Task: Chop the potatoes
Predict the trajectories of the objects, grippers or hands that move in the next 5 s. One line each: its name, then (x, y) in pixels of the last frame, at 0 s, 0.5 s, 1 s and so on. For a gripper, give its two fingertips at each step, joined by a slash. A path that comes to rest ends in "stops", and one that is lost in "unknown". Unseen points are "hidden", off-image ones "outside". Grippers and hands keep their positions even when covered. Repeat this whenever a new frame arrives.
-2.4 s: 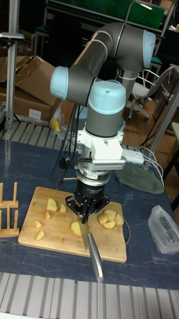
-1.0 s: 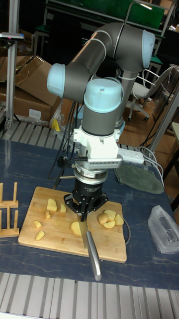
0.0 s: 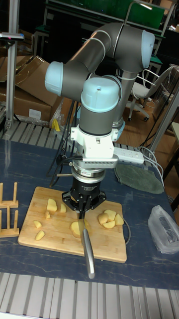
steel kitchen knife: (84, 233) (84, 233) (84, 233) (85, 234) (85, 235) (85, 235) (85, 236) (85, 237) (85, 237) stops
rounded potato chunk: (76, 229) (76, 229) (76, 229) (76, 229) (76, 229) (76, 230) (76, 230) (76, 230) (74, 231) (72, 231) (71, 232)
thin potato slice: (82, 229) (82, 229) (82, 229) (82, 229) (82, 229) (82, 229) (81, 229) (81, 230) (80, 230) (78, 231) (77, 232)
black two-finger gripper: (80, 219)/(83, 219) (80, 219)/(83, 219) (81, 219)/(83, 219) (81, 220)/(84, 220) (81, 221)/(84, 221) (81, 221)/(84, 221) (81, 222)/(84, 222) (81, 223)/(84, 223) (81, 223)/(84, 223) stops

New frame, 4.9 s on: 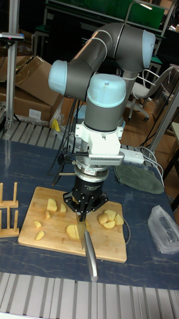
steel kitchen knife: (85, 235) (83, 237) (82, 239) (81, 240) (81, 240) (81, 240) (81, 241) (81, 239) (80, 237) (80, 235) (81, 233)
black two-finger gripper: (81, 221)/(84, 221) (79, 223)/(82, 223) (77, 225)/(80, 224) (77, 226)/(80, 225) (77, 226)/(79, 226) (76, 227)/(79, 226) (76, 227)/(79, 227) (76, 226)/(79, 225) (75, 224)/(78, 223) (75, 222)/(78, 221) (76, 220)/(79, 219)

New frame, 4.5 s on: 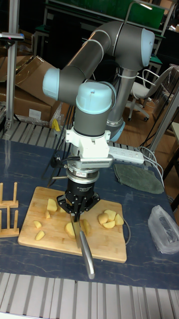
steel kitchen knife: (80, 235) (81, 233) (81, 231) (79, 235) (80, 238) (80, 240) (80, 241) (80, 241) (80, 241) (79, 241) (79, 240)
black two-finger gripper: (75, 222)/(78, 221) (76, 220)/(79, 219) (77, 217)/(79, 217) (74, 220)/(77, 220) (75, 223)/(78, 223) (75, 226)/(78, 225) stops

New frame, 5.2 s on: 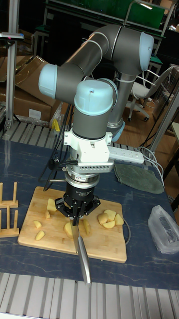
steel kitchen knife: (78, 240) (78, 240) (78, 241) (78, 241) (78, 241) (79, 241) (79, 242) (79, 240) (79, 239) (79, 238) (77, 234)
rounded potato chunk: (69, 230) (69, 230) (69, 230) (69, 230) (69, 230) (69, 230) (69, 230) (68, 230) (67, 229) (67, 228) (65, 223)
small potato wedge: hidden hidden hidden (63, 209) (63, 209) (63, 209) (63, 209) (63, 208) (62, 208) (62, 207) (59, 207)
black two-finger gripper: (74, 226)/(77, 225) (74, 226)/(76, 226) (73, 227)/(76, 226) (73, 227)/(76, 227) (73, 227)/(76, 227) (73, 228)/(76, 227) (73, 228)/(76, 227) (73, 227)/(76, 227) (73, 227)/(76, 226) (73, 226)/(76, 225) (72, 222)/(74, 221)

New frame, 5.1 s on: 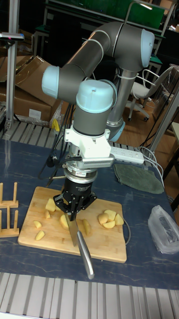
steel kitchen knife: (77, 234) (75, 226) (74, 219) (72, 214) (71, 210) (72, 208) (78, 214) (89, 231) (97, 244) (93, 242) (89, 240)
rounded potato chunk: (65, 222) (63, 213) (61, 203) (59, 199) (58, 196) (59, 194) (64, 201) (74, 219) (81, 234) (77, 233) (74, 233)
black two-finger gripper: (71, 221)/(74, 220) (70, 213)/(73, 213) (70, 206)/(72, 205) (68, 201)/(71, 201) (67, 198)/(70, 197) (69, 196)/(71, 195) (74, 202)/(77, 201) (83, 218)/(86, 217) (90, 231)/(92, 230) (86, 230)/(88, 229) (82, 229)/(85, 228)

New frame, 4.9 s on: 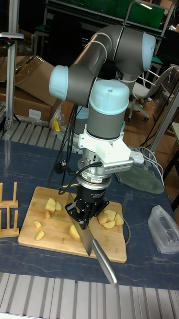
steel kitchen knife: (89, 240) (88, 240) (86, 240) (86, 237) (86, 235) (88, 235) (87, 235) (87, 235) (86, 235) (88, 236) (89, 237)
rounded potato chunk: (74, 233) (73, 233) (72, 233) (71, 230) (71, 228) (74, 228) (72, 228) (70, 228) (69, 229) stops
black two-finger gripper: (83, 229)/(85, 228) (81, 230)/(84, 228) (80, 230)/(83, 229) (79, 227)/(81, 226) (79, 225)/(81, 224) (82, 224)/(84, 223) (81, 224)/(83, 223) (80, 224)/(82, 223) (79, 224)/(81, 223) (81, 226)/(83, 224) (82, 227)/(85, 226)

